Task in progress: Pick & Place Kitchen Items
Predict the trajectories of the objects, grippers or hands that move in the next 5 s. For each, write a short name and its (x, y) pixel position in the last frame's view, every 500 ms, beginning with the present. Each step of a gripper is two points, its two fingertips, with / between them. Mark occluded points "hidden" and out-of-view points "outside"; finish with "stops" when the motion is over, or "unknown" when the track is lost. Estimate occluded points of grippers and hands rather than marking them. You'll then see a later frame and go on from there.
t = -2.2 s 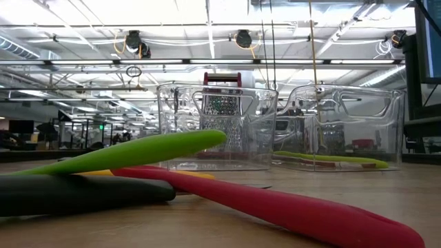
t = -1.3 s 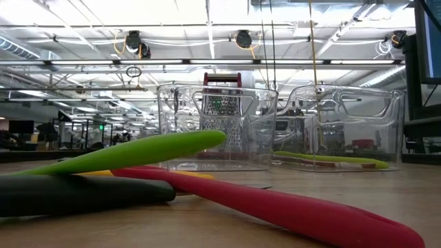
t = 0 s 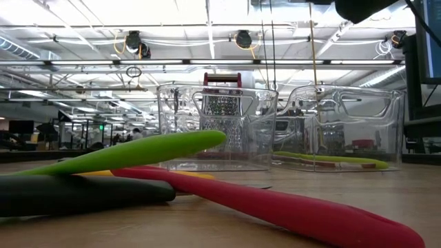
pink silicone utensil: hidden hidden hidden hidden hidden (283, 1) (276, 4) (267, 7) (264, 8) (271, 8) (276, 11)

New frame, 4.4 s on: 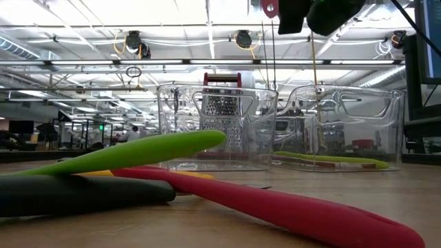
pink silicone utensil: (269, 8) (275, 10) (281, 13) (284, 14) (272, 17) (229, 22) (171, 20) (136, 7) (91, 3) (38, 4) hidden

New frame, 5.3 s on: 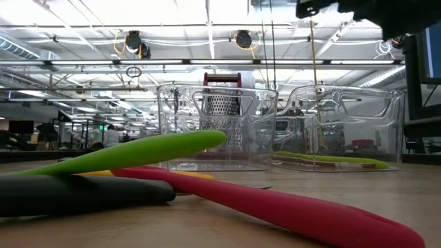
robot's left gripper: outside outside outside outside outside outside outside (79, 64)/(51, 31) (50, 140)/outside (56, 175)/outside (54, 209)/outside

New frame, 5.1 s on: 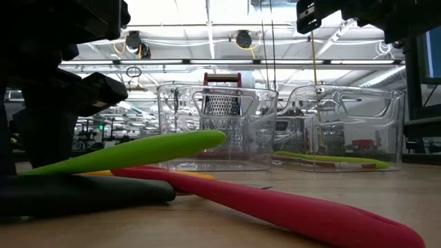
green silicone utensil: (125, 154) (96, 121) hidden hidden (219, 1) (209, 5) (193, 11) (177, 17) (173, 19) (173, 21) (176, 25)
red silicone spoon: (270, 206) (251, 200) (247, 198) stops
robot's left gripper: (48, 211)/outside (22, 178)/(15, 179) outside outside outside outside outside outside outside outside outside
robot's right gripper: outside outside outside outside outside (216, 0)/outside (191, 18)/outside (189, 46)/(190, 26) (183, 47)/(184, 29) (179, 52)/(180, 44) (182, 61)/(182, 60)

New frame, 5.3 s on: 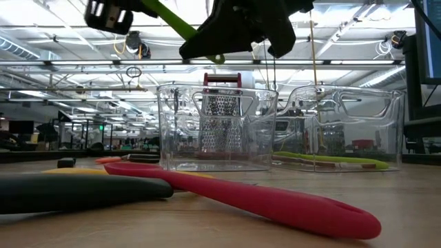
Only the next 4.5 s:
green silicone utensil: (179, 26) (184, 25) (196, 21) hidden hidden hidden hidden hidden hidden hidden
robot's left gripper: (155, 14)/outside outside outside outside outside outside outside outside outside outside
robot's right gripper: (182, 61)/(182, 60) (176, 54)/(176, 54) (162, 22)/(162, 23) outside outside outside outside outside outside outside/(161, 5)

